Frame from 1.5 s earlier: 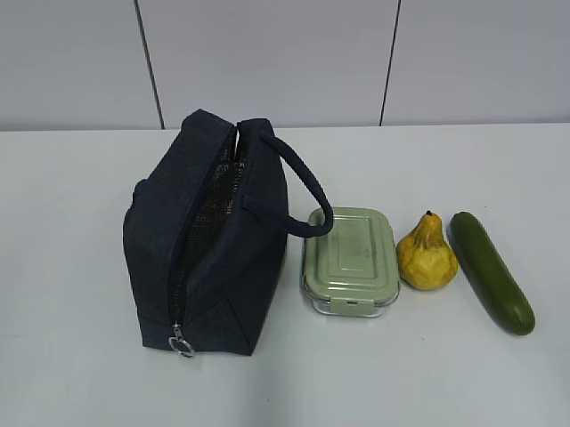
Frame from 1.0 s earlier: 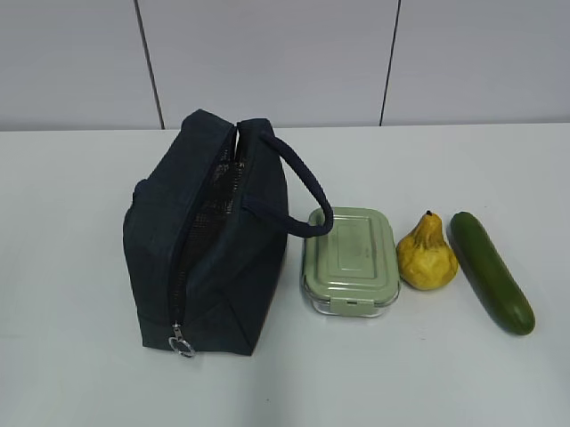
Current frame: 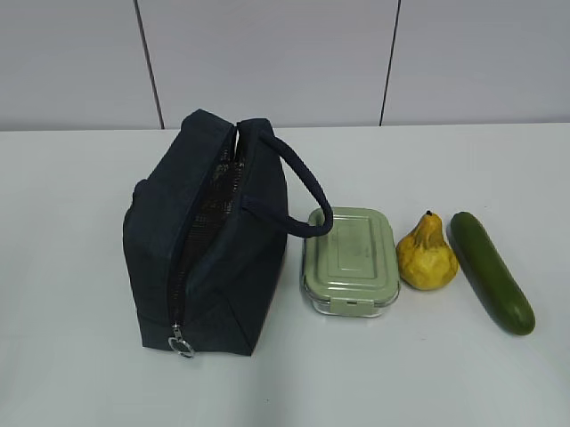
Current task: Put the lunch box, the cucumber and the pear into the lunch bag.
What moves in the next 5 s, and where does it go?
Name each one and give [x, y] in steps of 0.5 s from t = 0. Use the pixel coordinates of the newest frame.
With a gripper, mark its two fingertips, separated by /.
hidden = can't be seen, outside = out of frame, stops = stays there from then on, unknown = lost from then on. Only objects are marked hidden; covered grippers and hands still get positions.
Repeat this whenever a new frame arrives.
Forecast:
green cucumber: [492, 272] [492, 272] [492, 272] [492, 272] [492, 272] [492, 272] [492, 272] [497, 260] [509, 232] [520, 204] [446, 150]
robot's left gripper: outside outside [38, 211]/[64, 213] [109, 212]/[135, 216] [131, 222]/[157, 225] [162, 231]/[164, 231] [163, 228]/[163, 228] stops
robot's right gripper: outside outside [566, 232]/outside [546, 219]/outside [517, 199]/[547, 205] [503, 207]/[531, 212] [477, 199]/[510, 205] [451, 206]/[485, 207] [454, 241]/[488, 242] [465, 233]/[493, 233] [418, 98]/[445, 108]

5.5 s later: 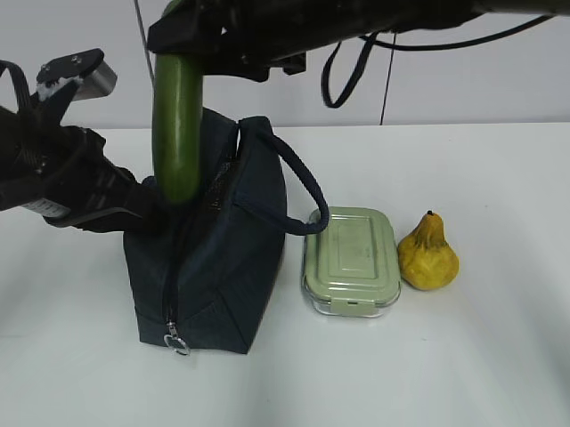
green cucumber: [177, 101] [190, 146] [203, 191] [214, 227] hidden hidden hidden hidden [212, 242] hidden hidden
yellow pear: [427, 255] [427, 255] [427, 255] [427, 255] [427, 255] [433, 243] [406, 219] [318, 212] [244, 206] [238, 208] [231, 210]
robot's right gripper: [163, 40]/[194, 58] [190, 121]/[218, 121] [204, 135]/[245, 130] [373, 133]/[413, 130] [415, 224]/[455, 216] [415, 241]/[437, 237] [382, 143]/[393, 142] [210, 77]/[222, 79] [244, 186]/[257, 181] [279, 133]/[310, 128] [387, 223]/[413, 242]

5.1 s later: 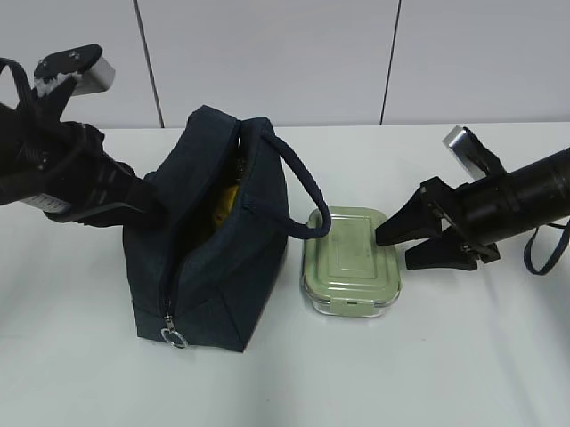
green-lidded lunch box: [351, 262] [351, 262] [351, 262] [349, 261] [353, 238] [390, 153] [325, 166] [259, 178] [239, 195] [231, 210] [222, 221]
robot's right gripper: [380, 236]/[405, 255] [374, 241]/[398, 259] [369, 247]/[392, 267] [359, 252]/[380, 270] [366, 249]/[380, 262] [411, 143]/[424, 158] [243, 53]/[266, 68] [245, 151]/[268, 154] [263, 196]/[287, 198] [223, 173]/[256, 175] [254, 149]/[293, 147]

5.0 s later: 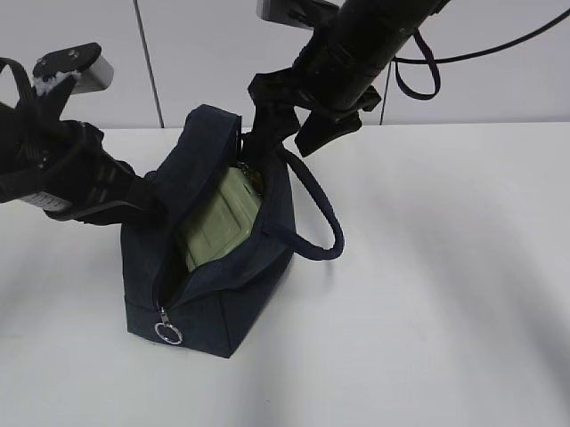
dark blue lunch bag: [210, 235] [236, 237] [262, 239] [283, 240] stops
green-lidded lunch box: [221, 222] [246, 229] [271, 235] [291, 240] stops
robot's left gripper: [163, 218]/[163, 218] [163, 217]/[163, 217] [198, 203]/[198, 203] [207, 213]/[229, 216] [142, 188]/[174, 201] [79, 244]/[111, 260] [80, 244]/[107, 254] stops
robot's right gripper: [256, 151]/[296, 149] [279, 180]/[285, 180] [349, 196]/[350, 195] [346, 180]/[371, 174] [335, 132]/[378, 114] [327, 335]/[354, 298] [313, 367]/[333, 335] [313, 373]/[333, 340] [318, 373]/[345, 338] [264, 375]/[290, 343] [234, 360]/[260, 331]

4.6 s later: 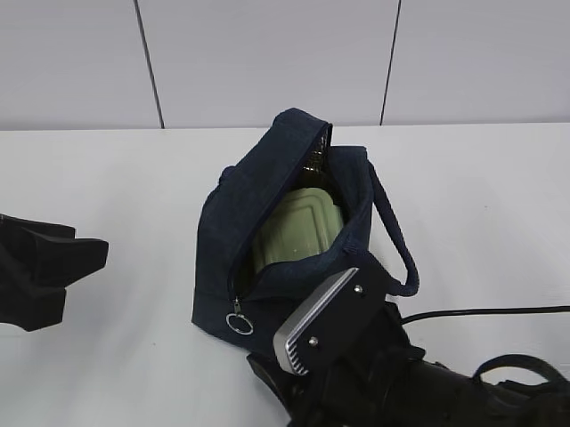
robot's left gripper: [82, 244]/[104, 252] [83, 244]/[103, 252] [83, 244]/[102, 252] [83, 244]/[102, 252] [83, 244]/[102, 252] [83, 244]/[102, 252] [83, 244]/[102, 252] [87, 247]/[106, 253] [83, 244]/[104, 242] [138, 249]/[155, 258] [206, 263]/[216, 280]
robot's right gripper: [257, 365]/[284, 334] [232, 355]/[259, 328] [226, 356]/[252, 331] [229, 354]/[247, 336] [223, 347]/[241, 331] [223, 346]/[239, 332] [238, 349]/[238, 349] [247, 331]/[247, 331] [248, 342]/[248, 342] [249, 346]/[249, 346] [250, 350]/[250, 350]

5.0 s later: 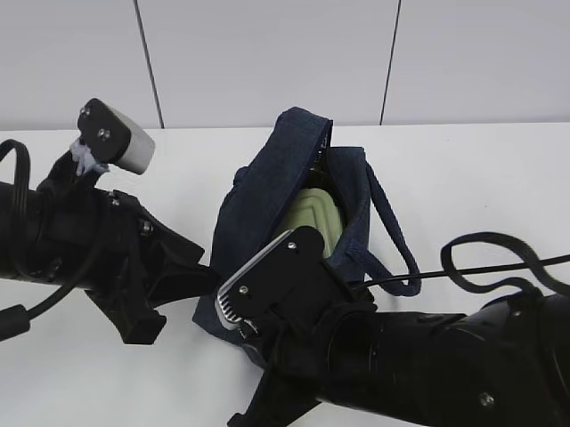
robot's left gripper: [206, 265]/[217, 281] [198, 247]/[211, 260] [173, 239]/[183, 252] [196, 258]/[202, 275] [228, 266]/[233, 275] [229, 274]/[230, 275] [228, 286]/[229, 287] stops
robot's right gripper: [250, 351]/[250, 351] [229, 314]/[229, 314] [253, 261]/[253, 261] [248, 248]/[248, 248] [245, 256]/[245, 256] [264, 193]/[264, 193] [315, 131]/[315, 131] [260, 188]/[284, 177] [260, 185]/[293, 186] [257, 218]/[287, 224] [248, 224]/[276, 231]

